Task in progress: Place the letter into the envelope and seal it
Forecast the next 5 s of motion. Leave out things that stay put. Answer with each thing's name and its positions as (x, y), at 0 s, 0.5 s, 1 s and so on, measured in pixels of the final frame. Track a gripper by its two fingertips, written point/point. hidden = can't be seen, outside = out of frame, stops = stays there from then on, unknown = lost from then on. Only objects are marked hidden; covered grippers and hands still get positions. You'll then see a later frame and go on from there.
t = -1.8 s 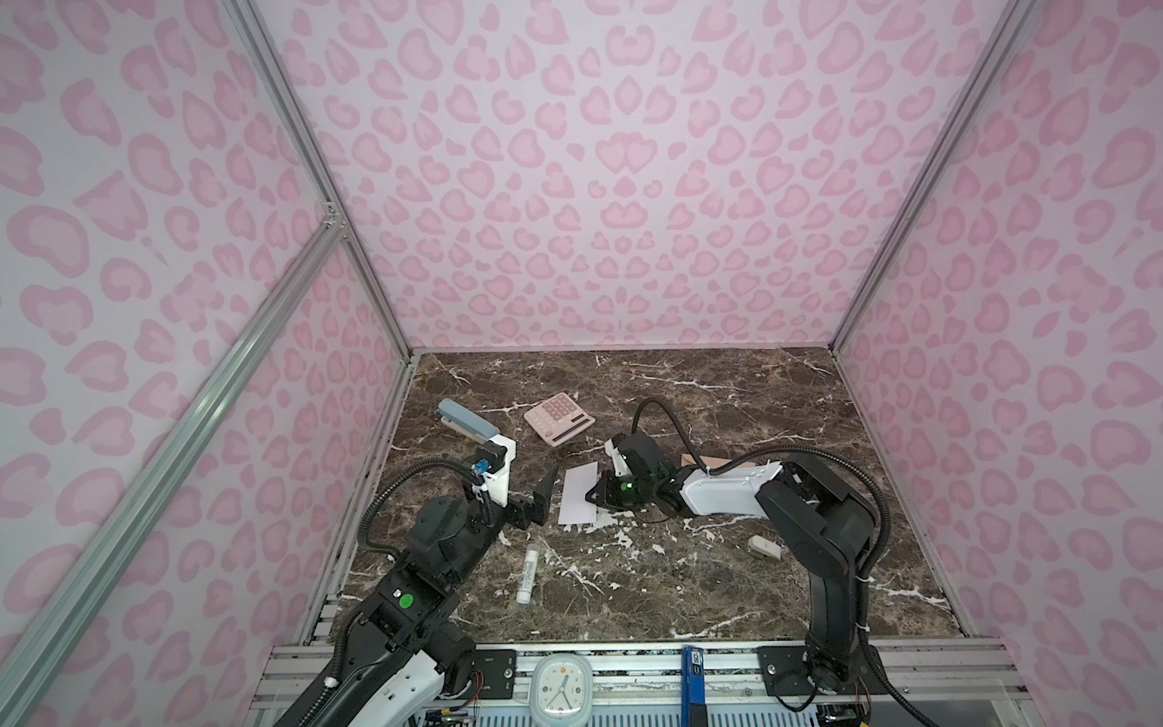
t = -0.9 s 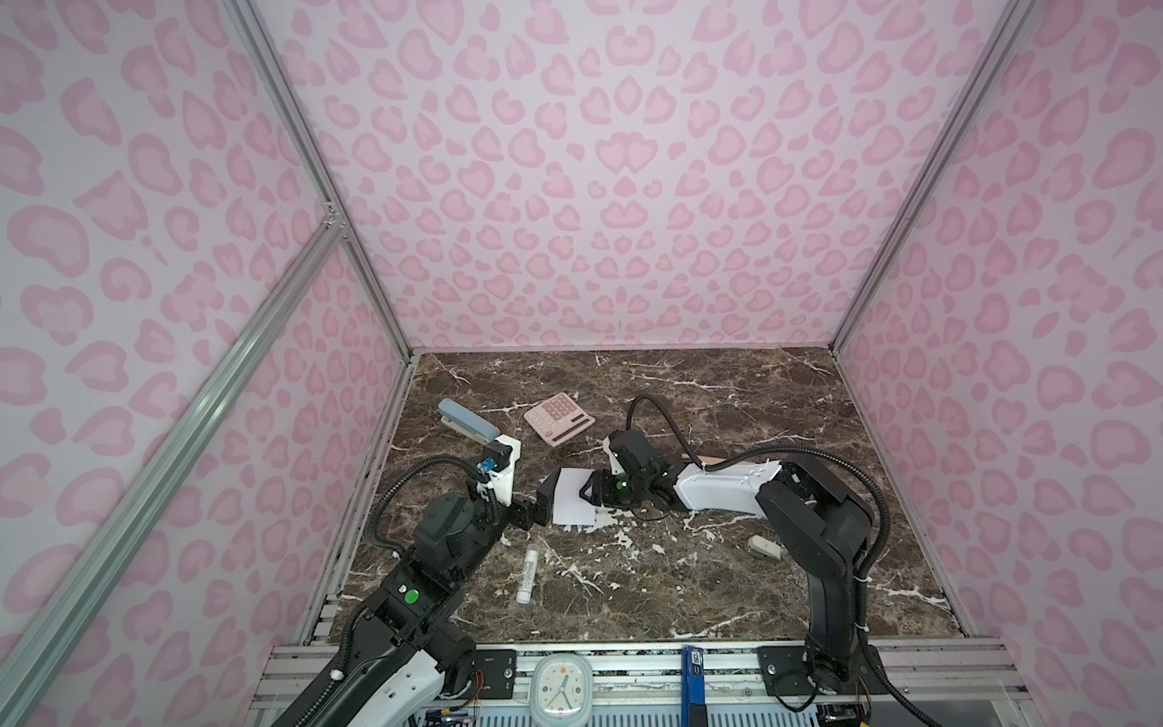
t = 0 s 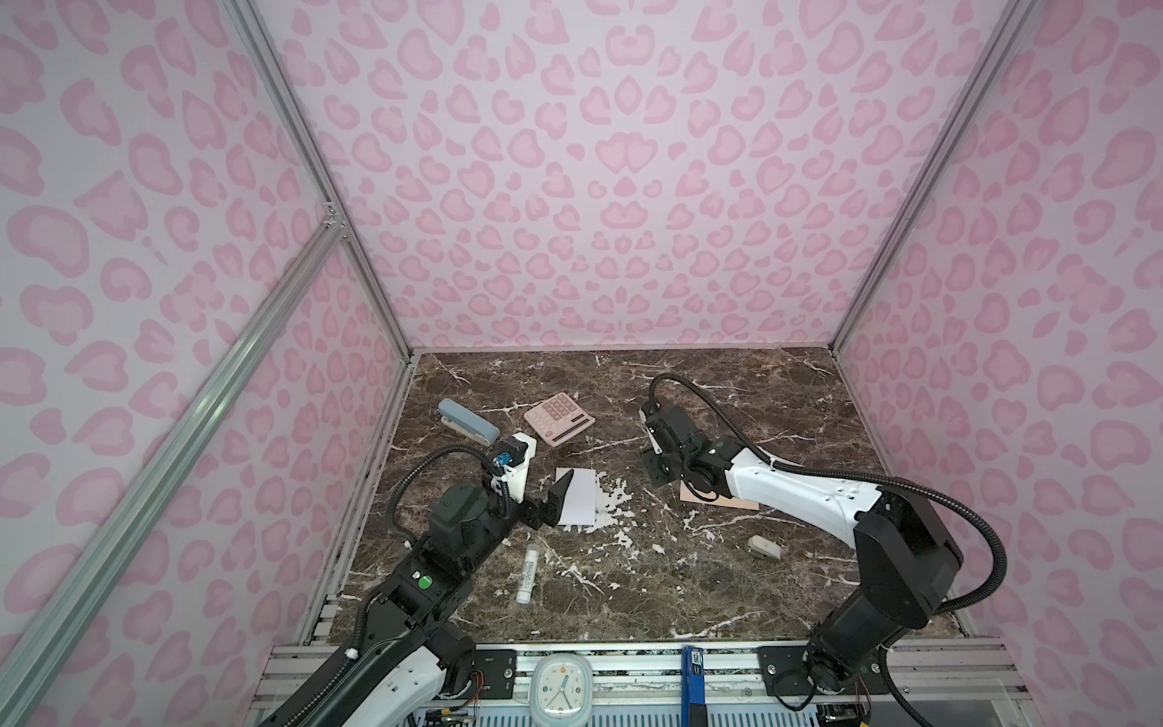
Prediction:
peach envelope: (718, 483) (718, 483) (718, 483) (714, 482) (695, 475) (663, 466) (658, 487) (649, 493) (647, 501) stops
robot's left gripper: (526, 448)/(571, 470) (555, 448)/(594, 471) (562, 454)/(600, 475) (564, 453)/(601, 474) (565, 451)/(602, 472) (567, 452)/(603, 473) (569, 456)/(605, 476) stops
robot's right gripper: (644, 462)/(664, 453) (690, 467)/(708, 453) (703, 477)/(718, 461) (715, 475)/(722, 467) (706, 450)/(707, 449) (687, 456)/(688, 456) (679, 480)/(680, 480) (669, 485)/(670, 485) (682, 498)/(683, 498) (693, 503)/(700, 503) (686, 496)/(698, 494)

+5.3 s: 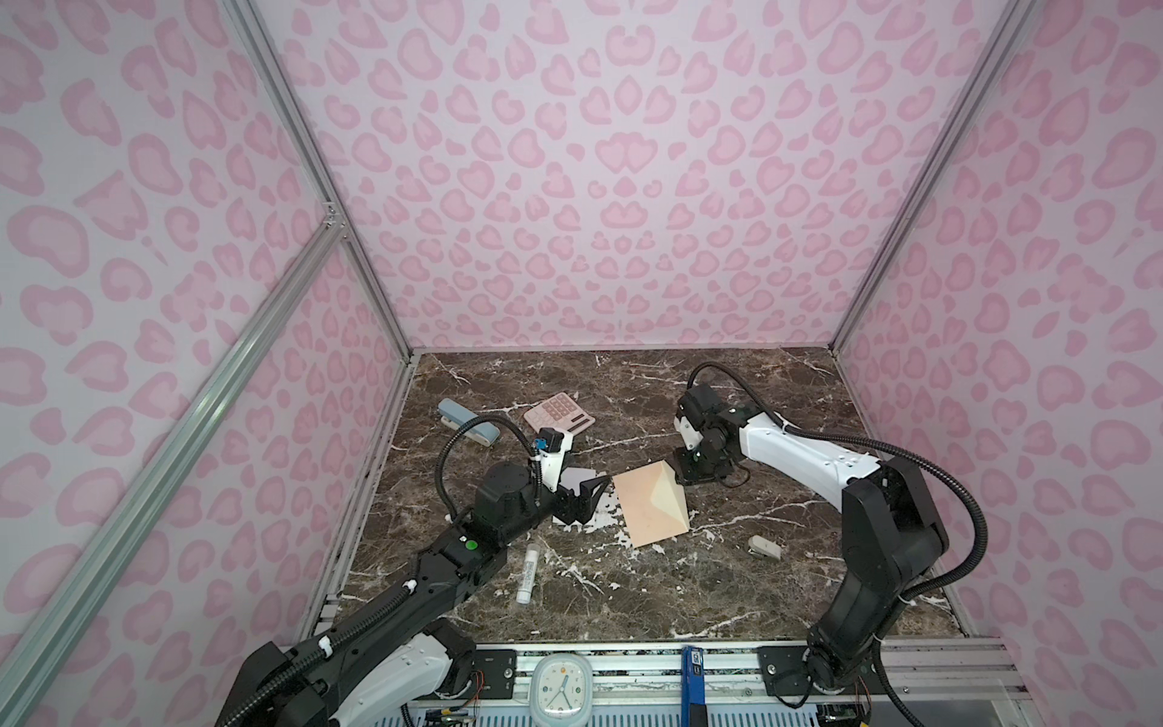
white folded letter: (574, 496) (574, 496) (574, 496) (574, 496) (574, 496) (574, 496) (575, 495) (576, 490) (572, 470) (575, 462) (579, 460)
robot's left gripper: (573, 458)/(608, 478) (569, 458)/(605, 477) (540, 453)/(581, 463) (530, 469)/(565, 466) (543, 491)/(571, 485) (551, 496)/(569, 492) (558, 493)/(568, 491) (563, 488)/(565, 487) (561, 464)/(562, 464) stops
robot's right gripper: (678, 482)/(695, 479) (673, 475)/(692, 472) (647, 467)/(664, 466) (600, 480)/(615, 482) (593, 487)/(605, 490) (592, 496)/(604, 500) (592, 496)/(604, 500) (594, 490)/(606, 495) (601, 465)/(614, 472) (589, 454)/(598, 462) (588, 443)/(591, 451)

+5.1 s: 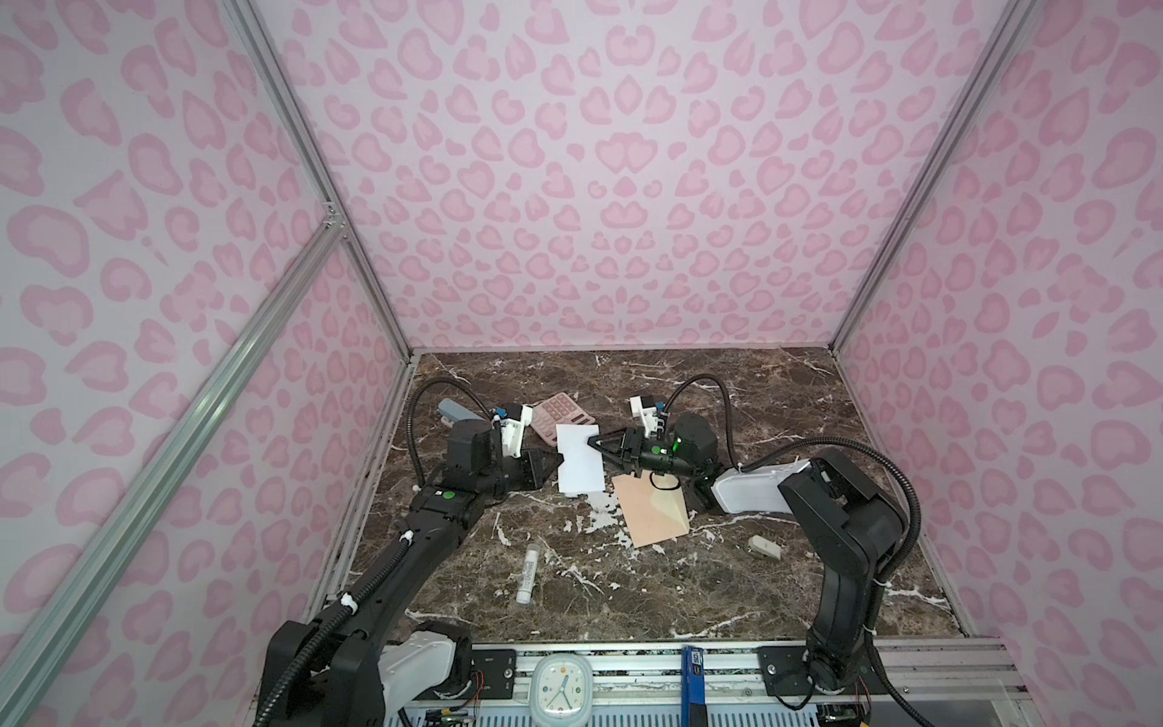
white folded letter: (580, 460) (584, 457) (596, 456) (599, 447) (595, 444) (592, 449) (592, 449) (591, 446) (623, 449) (670, 458) (690, 473)
robot's left gripper: (561, 458)/(562, 457) (557, 460)/(566, 459) (545, 459)/(570, 458) (561, 452)/(580, 449) (574, 441)/(583, 440) (580, 439)/(582, 439) (580, 436)/(581, 436) (578, 433)/(579, 433) (566, 427)/(580, 427) (587, 470)/(615, 473) (620, 476)/(649, 481)
robot's right gripper: (589, 441)/(591, 447) (588, 447)/(589, 448) (601, 443)/(602, 443) (603, 433)/(603, 433) (601, 430)/(601, 430) (599, 436)/(599, 437) (588, 453)/(592, 456) (581, 457)/(583, 459) (604, 446)/(604, 446) (663, 473)/(663, 473) (681, 483)/(682, 483)

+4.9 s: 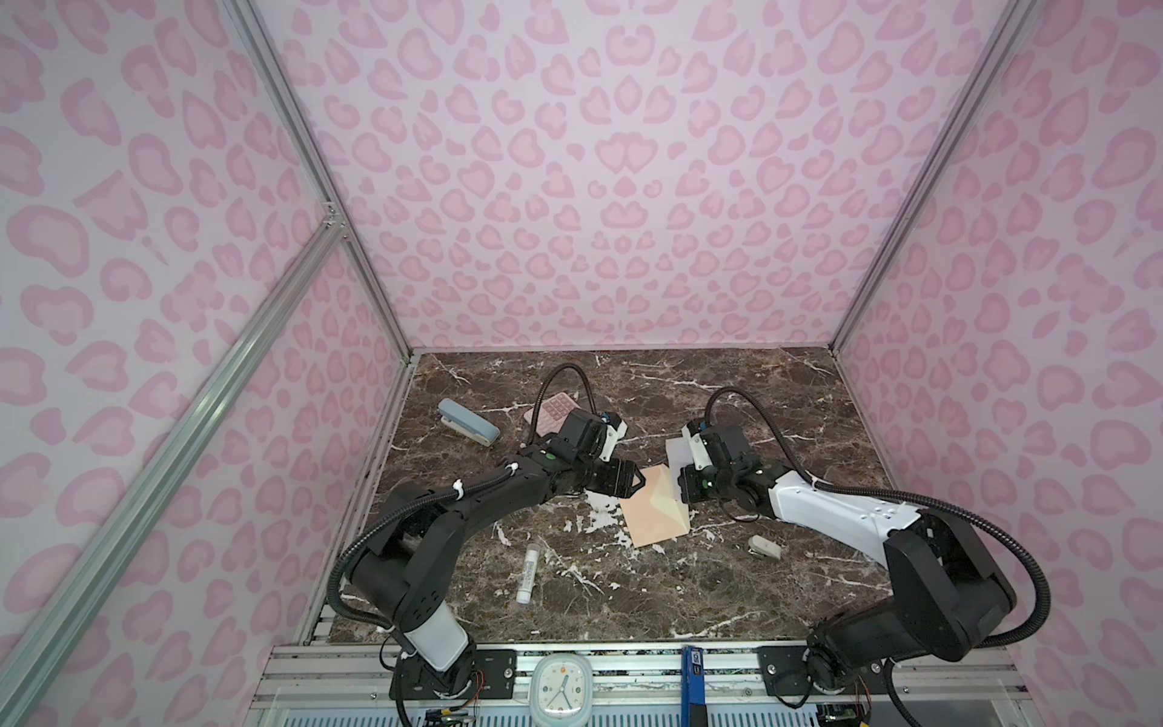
white folded letter: (689, 471) (696, 483) (691, 491) stops
robot's right gripper: (679, 482)/(680, 481) (686, 496)/(687, 496) (685, 501)/(686, 501) (681, 508)/(681, 508) (679, 511)/(680, 510) (677, 513)/(679, 513) (674, 512)/(679, 512) (677, 506)/(691, 506) (684, 492)/(693, 494) (695, 495)/(695, 495) (695, 498)/(695, 499)

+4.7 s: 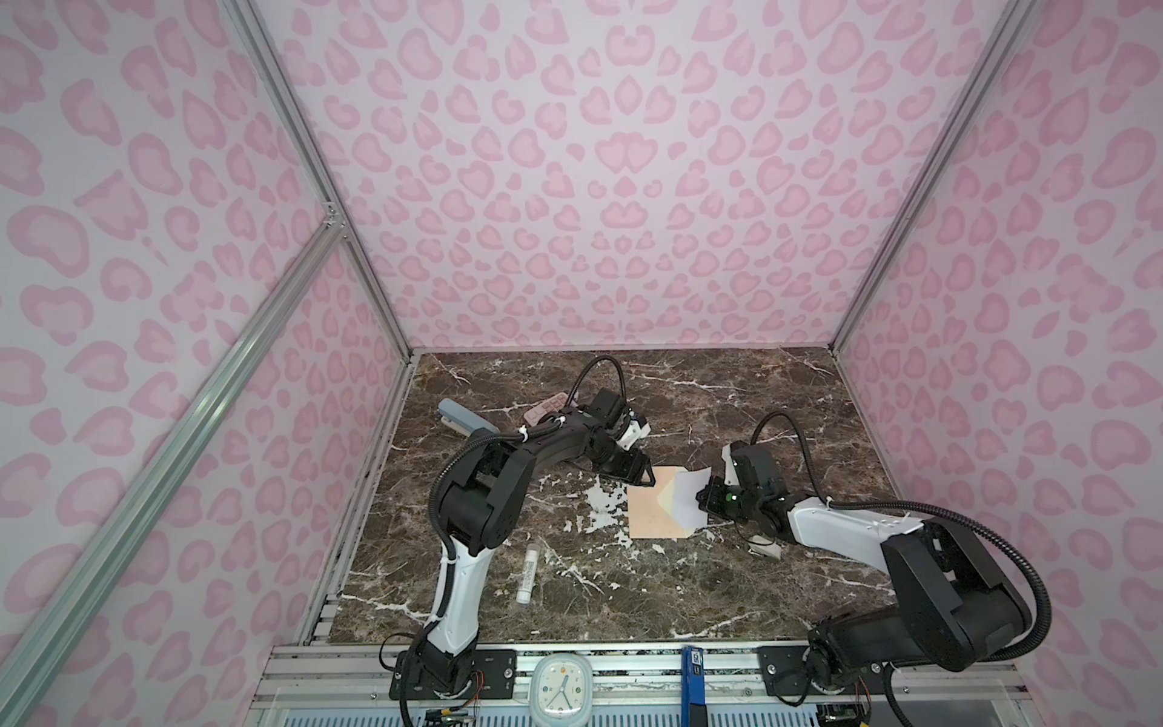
white folded letter: (691, 498) (685, 500) (688, 498) (687, 499) (686, 499) (683, 501) (678, 502) (674, 502) (674, 502) stops
robot's right gripper: (697, 497)/(698, 497) (693, 499)/(693, 499) (696, 496)/(697, 497) (693, 497)/(694, 498) (696, 498)/(696, 498) (694, 498)/(695, 499) (687, 502)/(687, 502) (677, 501)/(677, 501) (679, 497)/(690, 502) (686, 505)/(687, 506) (673, 502)/(676, 503)

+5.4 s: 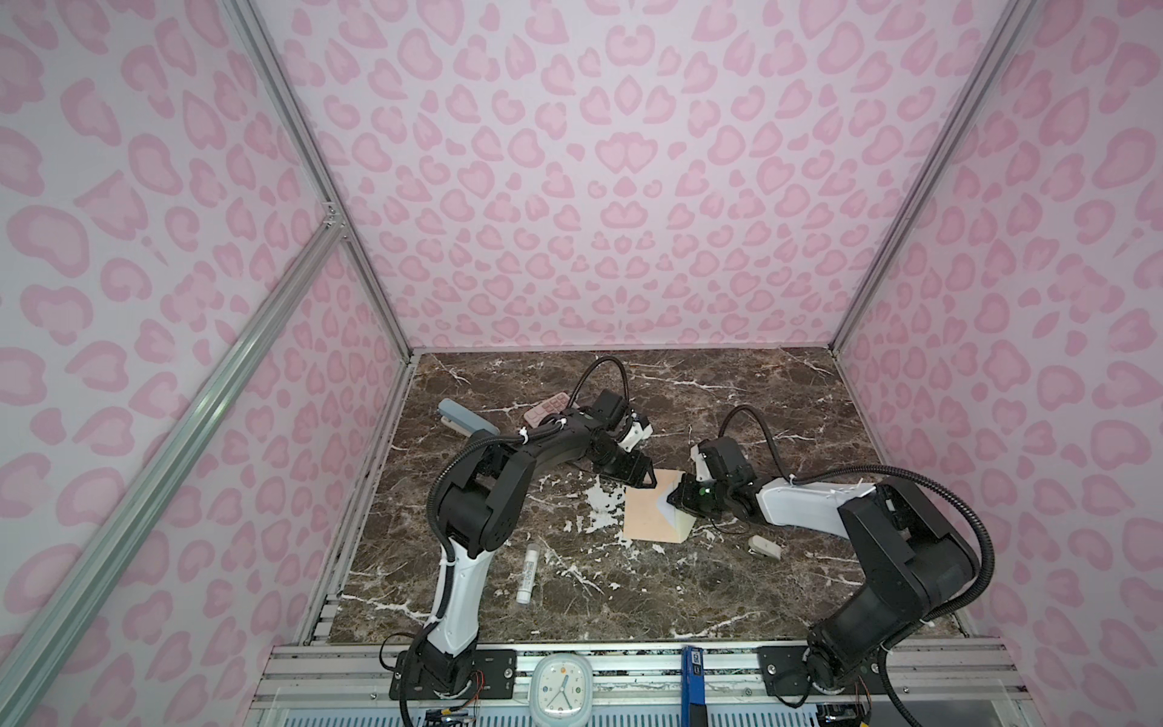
white glue stick: (527, 574) (527, 574) (527, 574) (527, 574) (527, 574) (527, 574) (527, 574) (527, 574) (527, 574) (535, 564) (545, 551)
robot's left gripper: (631, 480)/(654, 486) (631, 480)/(654, 486) (629, 479)/(653, 486) (624, 476)/(650, 483) (616, 452)/(644, 460) (568, 449)/(604, 457) (518, 490)/(566, 492) (515, 547)/(550, 542) (517, 570)/(545, 565) (523, 572)/(541, 569) (525, 572)/(537, 571)
robot's right gripper: (668, 500)/(672, 502) (669, 493)/(678, 497) (691, 475)/(704, 480) (710, 477)/(722, 482) (710, 476)/(723, 481) (698, 478)/(711, 483) (683, 481)/(696, 484) (664, 486)/(677, 487) (654, 489)/(667, 489) stops

